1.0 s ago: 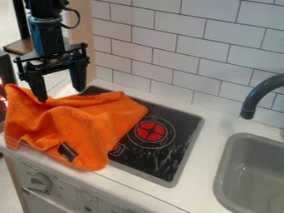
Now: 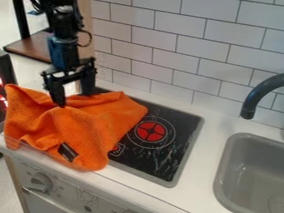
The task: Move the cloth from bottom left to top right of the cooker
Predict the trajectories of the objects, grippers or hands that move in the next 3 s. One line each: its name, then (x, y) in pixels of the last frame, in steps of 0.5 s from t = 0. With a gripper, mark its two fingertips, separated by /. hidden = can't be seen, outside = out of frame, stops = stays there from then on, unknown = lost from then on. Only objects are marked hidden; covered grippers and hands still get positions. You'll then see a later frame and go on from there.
orange cloth: (73, 125) (73, 126) (73, 126) (85, 130) (115, 136) (129, 140) (133, 143)
black robot gripper: (62, 107)/(88, 96) (66, 116)/(89, 104) (70, 125)/(90, 112) (89, 131)/(108, 118) (128, 138)/(147, 124) (142, 146)/(164, 133) (145, 153)/(169, 141)

